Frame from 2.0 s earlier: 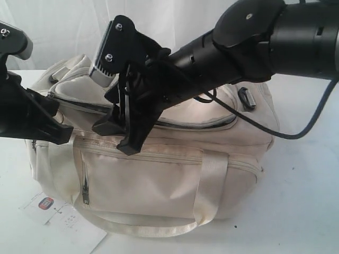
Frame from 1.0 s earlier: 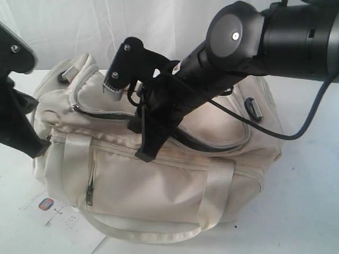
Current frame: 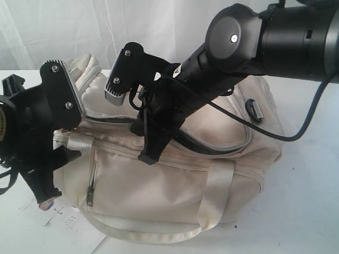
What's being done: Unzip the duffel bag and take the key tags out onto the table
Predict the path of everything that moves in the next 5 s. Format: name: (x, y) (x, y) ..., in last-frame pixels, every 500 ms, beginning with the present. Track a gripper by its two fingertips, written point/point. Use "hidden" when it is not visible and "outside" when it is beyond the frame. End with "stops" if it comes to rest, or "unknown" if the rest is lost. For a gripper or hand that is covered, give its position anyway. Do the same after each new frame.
robot's left gripper: (65, 122)/(82, 155) (77, 127)/(84, 145) (82, 123)/(89, 141) (80, 118)/(91, 146) (81, 113)/(93, 136) (76, 108)/(92, 127) (75, 127)/(105, 147) (84, 127)/(114, 147) (90, 129)/(108, 142) (79, 114)/(99, 127) (61, 87)/(82, 100)
robot's right gripper: (138, 130)/(139, 128) (139, 133)/(139, 131) (139, 135)/(140, 133) (139, 136)/(140, 134) (140, 136)/(141, 134) (140, 136)/(141, 134) (140, 136)/(141, 134) (140, 136)/(141, 134) (141, 139)/(142, 137) (141, 139)/(142, 137) (142, 142)/(143, 140)

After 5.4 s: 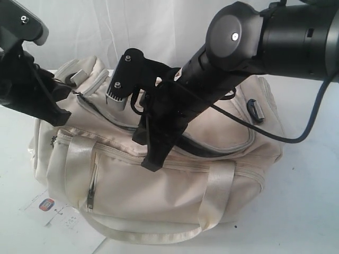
robot's left gripper: (50, 78)/(72, 90) (50, 77)/(72, 86) (58, 105)/(77, 115) (59, 99)/(78, 110) (59, 84)/(78, 97) (67, 81)/(86, 93) (59, 64)/(78, 74) (78, 46)/(95, 56) (78, 46)/(93, 55) (84, 51)/(99, 60) (77, 56)/(95, 68)
robot's right gripper: (141, 142)/(141, 140) (138, 139)/(139, 137) (114, 124)/(133, 95) (74, 137)/(89, 112) (83, 122)/(84, 120) (82, 123)/(84, 121) (82, 121)/(84, 119) (82, 121)/(84, 119) (82, 121)/(84, 119) (82, 122)/(84, 120) (82, 128)/(83, 126)

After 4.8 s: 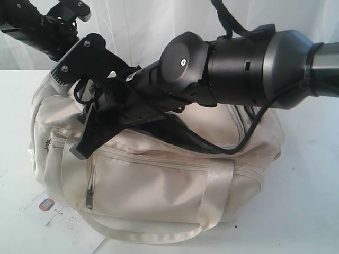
cream duffel bag: (154, 147) (154, 148) (154, 149) (154, 149) (154, 149) (154, 149) (154, 148) (154, 143) (154, 139) (154, 142) (154, 139)
robot's left gripper: (80, 56)/(95, 64) (61, 28)/(84, 46) (31, 23)/(56, 39) outside outside (9, 119)/(11, 120) (13, 125)/(15, 125) (22, 125)/(24, 125) (22, 127)/(24, 127) (22, 130)/(25, 130) (24, 131)/(26, 131)
robot's right gripper: (82, 123)/(84, 121) (81, 131)/(83, 129) (67, 142)/(89, 112) (136, 115)/(156, 79) (151, 122)/(166, 91) (158, 122)/(172, 92) (164, 122)/(168, 112) (172, 33)/(172, 32) (182, 21)/(183, 20) (183, 56)/(193, 46) (187, 23)/(208, 2)

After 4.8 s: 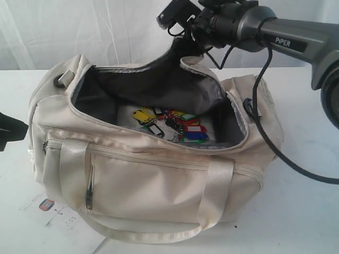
cream duffel bag: (154, 143) (154, 133) (154, 139) (154, 140) (154, 141) (154, 141) (154, 140) (154, 139) (154, 140) (154, 143) (154, 144)
robot's right gripper: (185, 53)/(204, 34) (201, 9)/outside (203, 17)/outside (184, 45)/(195, 37) (172, 65)/(172, 65) (170, 41)/(170, 41) (185, 80)/(185, 80) (167, 54)/(167, 53) (170, 56)/(170, 56) (162, 103)/(162, 102) (147, 149)/(157, 134)

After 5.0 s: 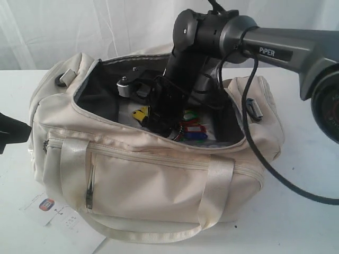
ring of colourful key tags: (172, 123) (172, 123) (172, 123) (174, 124) (175, 106) (174, 75) (207, 67) (298, 135) (286, 207) (274, 220) (266, 222)
robot's left gripper: (27, 132)/(29, 133) (27, 133)/(29, 133) (27, 133)/(30, 133) (28, 133)/(30, 133) (28, 133)/(30, 133) (28, 131)/(31, 132) (28, 116)/(30, 116) (26, 101)/(28, 102) (26, 103)/(28, 103) stops
robot's right gripper: (147, 149)/(157, 134) (148, 81)/(148, 80) (172, 130)/(184, 112) (180, 119)/(185, 112) (179, 88)/(184, 81) (161, 62)/(168, 56) (209, 38)/(219, 31) (309, 107)/(320, 98) (297, 182)/(306, 172) (268, 197)/(275, 191) (255, 192)/(262, 187)

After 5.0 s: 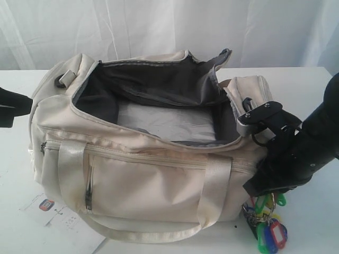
ring of colourful key tags: (266, 222) (279, 223) stops
robot's left gripper: (28, 104)/(31, 104) (28, 102)/(30, 102) (28, 102)/(30, 102) (22, 105)/(25, 105) (21, 104)/(23, 105) outside outside outside outside outside outside
robot's right gripper: (255, 192)/(262, 187) (257, 183)/(285, 167) (313, 153)/(314, 153) outside stops

